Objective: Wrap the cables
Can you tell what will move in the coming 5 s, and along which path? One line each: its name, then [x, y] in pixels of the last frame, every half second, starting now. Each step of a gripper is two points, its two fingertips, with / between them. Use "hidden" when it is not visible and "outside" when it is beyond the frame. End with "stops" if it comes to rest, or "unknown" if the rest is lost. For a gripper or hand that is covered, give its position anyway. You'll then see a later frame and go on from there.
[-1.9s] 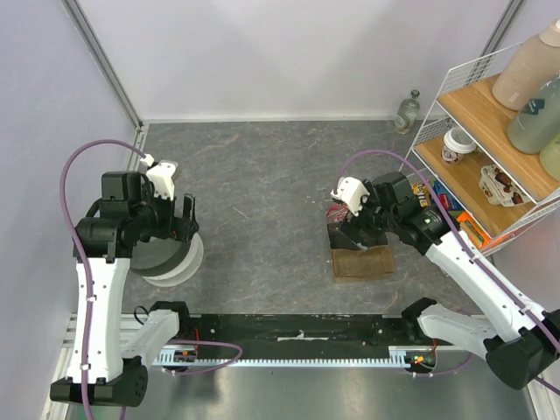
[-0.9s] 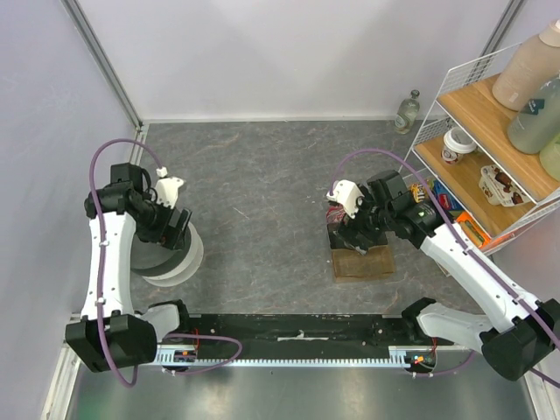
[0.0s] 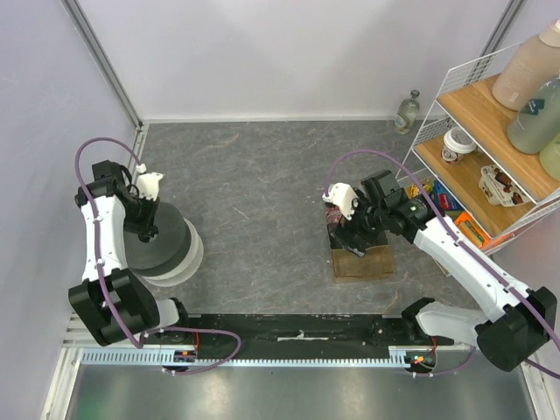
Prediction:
dark grey spool: [157, 241] [162, 241] [166, 239] [187, 238] [217, 241] [235, 243] [239, 244] stops
thin red cable: [347, 215] [347, 215] [347, 215] [347, 215] [347, 215] [347, 215] [347, 215] [347, 215] [347, 215] [349, 206] [354, 174]
robot's left gripper: [153, 235]/[153, 235] [151, 235]/[163, 239] [165, 228]/[177, 233] [196, 230]/[204, 235] [224, 243]/[233, 249] [237, 235]/[247, 242] [225, 215]/[236, 224] [235, 221]/[245, 232] [234, 217]/[245, 229] [235, 211]/[246, 224] [240, 202]/[251, 216]
robot's right gripper: [344, 249]/[356, 223] [344, 249]/[356, 223] [344, 249]/[356, 223] [345, 249]/[357, 223] [346, 248]/[359, 222] [350, 246]/[363, 220] [352, 219]/[363, 203] [341, 211]/[349, 197] [343, 203]/[343, 203] [353, 178]/[353, 178] [373, 122]/[373, 122]

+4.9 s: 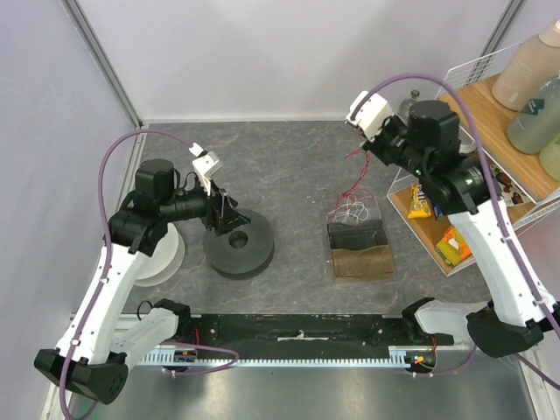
thin red cable: [353, 177] [358, 163] [357, 147] [334, 132] [321, 121] [317, 118] [314, 120] [313, 120] [312, 120] [311, 125] [281, 158]
robot's left gripper: [238, 204]/[250, 218] [247, 196]/[257, 211] [275, 194]/[279, 214] [299, 184]/[304, 204] [308, 184]/[314, 201] [303, 168]/[309, 180] [299, 173]/[305, 184] [305, 185]/[307, 188] [302, 177]/[305, 182] [306, 182]/[306, 182] [274, 173]/[274, 173]
robot's right gripper: [369, 132]/[369, 132] [386, 108]/[386, 108] [380, 99]/[380, 99] [358, 79]/[358, 79] [337, 79]/[337, 79] [334, 78]/[334, 78] [333, 80]/[333, 80] [330, 78]/[330, 78] [333, 77]/[333, 77] [335, 77]/[335, 77] [319, 116]/[347, 110]

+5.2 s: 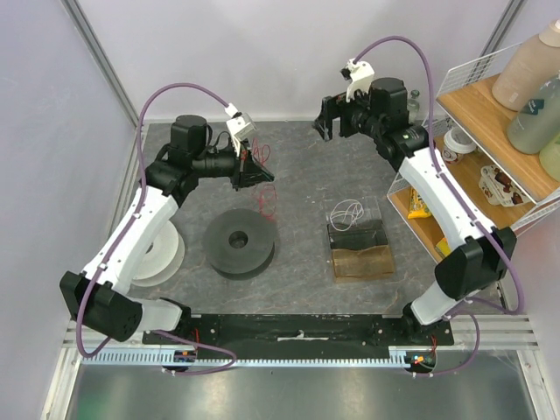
thin red cable: [263, 175] [277, 192] [274, 191] [273, 169] [306, 115] [284, 116] [261, 172] [251, 188] [244, 187] stops
robot's left gripper: [273, 177]/[273, 177] [275, 164]/[275, 164] [275, 156]/[275, 156] [262, 146]/[262, 146] [223, 152]/[223, 152] [204, 141]/[204, 141] [239, 175]/[239, 175] [246, 185]/[246, 185] [239, 144]/[239, 144] [239, 139]/[239, 139] [240, 144]/[241, 142]
robot's right gripper: [313, 125]/[338, 114] [293, 189]/[304, 166] [256, 190]/[265, 168] [277, 159]/[277, 159] [349, 94]/[349, 94] [338, 81]/[346, 78] [293, 152]/[308, 126] [276, 184]/[283, 163] [226, 180]/[236, 171] [222, 168]/[225, 165] [232, 162]/[232, 162]

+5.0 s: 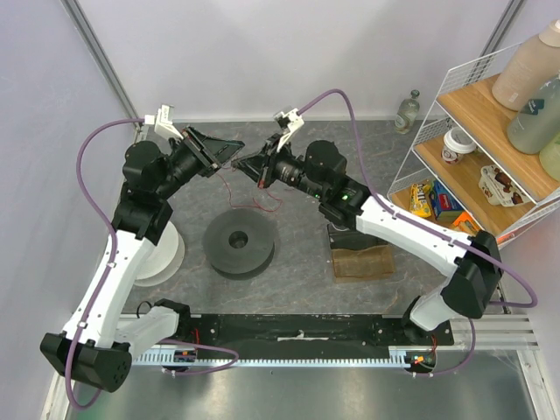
thin red cable: [247, 186] [273, 178] [269, 190] [270, 196] [270, 198] [269, 198] [270, 198] [271, 198] [272, 200] [273, 200] [277, 204]
robot's left gripper: [239, 145]/[242, 142] [233, 163]/[244, 177] [274, 177]/[274, 197] [275, 176]/[276, 192] [278, 181]/[278, 189] [281, 186]/[281, 186] [281, 185]/[281, 185] [279, 183]/[279, 183] [286, 186]/[286, 186] [268, 189]/[269, 195] [276, 181]/[278, 193]
robot's right gripper: [234, 161]/[234, 161] [278, 157]/[278, 157] [282, 183]/[282, 183] [286, 195]/[286, 195] [285, 195]/[285, 195] [286, 199]/[286, 194] [290, 200]/[292, 188] [294, 191]/[294, 191] [286, 174]/[286, 174] [294, 175]/[294, 175] [295, 183]/[295, 183]

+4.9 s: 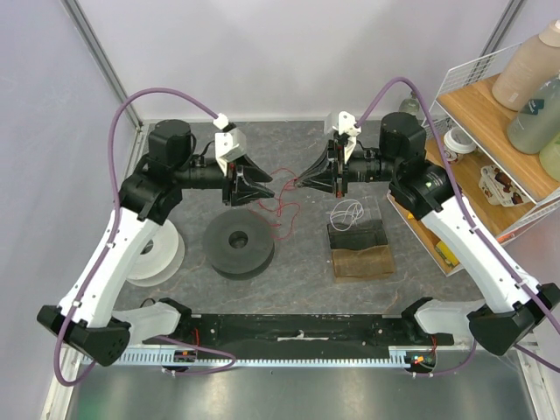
dark grey spool: [239, 244] [239, 244] [239, 244] [239, 244] [239, 244] [239, 244] [239, 244] [239, 244] [236, 244] [242, 225] [266, 226]
thin red cable: [277, 204] [277, 204] [277, 204] [277, 204] [276, 203] [270, 197] [242, 170] [225, 166] [224, 171] [223, 171] [226, 188]
robot's left gripper: [273, 180]/[275, 193] [289, 192]/[289, 197] [287, 195]/[288, 204] [286, 190]/[286, 197] [288, 193]/[288, 195] [278, 184]/[278, 184] [214, 95]/[214, 95] [195, 97]/[195, 97] [196, 100]/[196, 100] [200, 109]/[200, 109] [210, 157]/[210, 157]
robot's right gripper: [295, 183]/[295, 183] [293, 183]/[293, 183] [292, 184]/[292, 184] [292, 186]/[292, 186] [291, 185]/[291, 185] [291, 191]/[293, 170] [288, 188]/[297, 173] [267, 230]/[279, 226] [258, 232]/[262, 233] [258, 220]/[258, 220] [283, 226]/[283, 226]

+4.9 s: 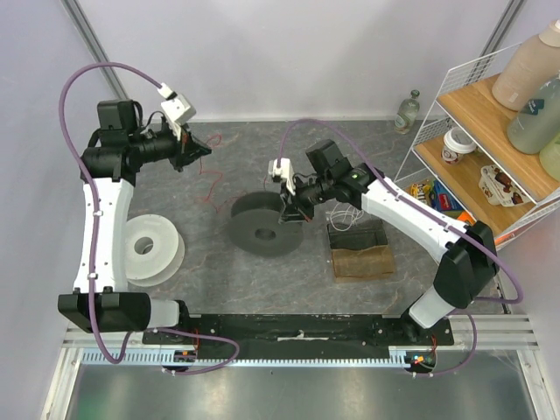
dark grey spool: [265, 225] [270, 230] [274, 234] [273, 233] [272, 234] [272, 234] [272, 234] [271, 235] [273, 234] [282, 235] [291, 227]
thin red cable: [224, 185] [237, 202] [248, 218] [248, 218] [248, 218] [248, 218] [248, 218] [248, 218] [250, 218] [253, 211] [260, 206]
robot's left gripper: [210, 149]/[210, 149] [232, 223]/[232, 223] [254, 217]/[254, 217] [259, 218]/[259, 218] [260, 218]/[260, 218] [261, 219]/[261, 219] [262, 219]/[262, 219] [263, 219]/[263, 219] [263, 220]/[263, 220] [247, 197]/[251, 217] [221, 181]/[228, 197]
robot's right gripper: [279, 220]/[279, 220] [290, 232]/[290, 232] [288, 235]/[288, 235] [286, 243]/[285, 232] [287, 202]/[290, 185] [280, 223]/[283, 205] [270, 220]/[273, 209] [268, 220]/[270, 214] [268, 216]/[268, 216] [278, 213]/[278, 213] [291, 201]/[291, 201]

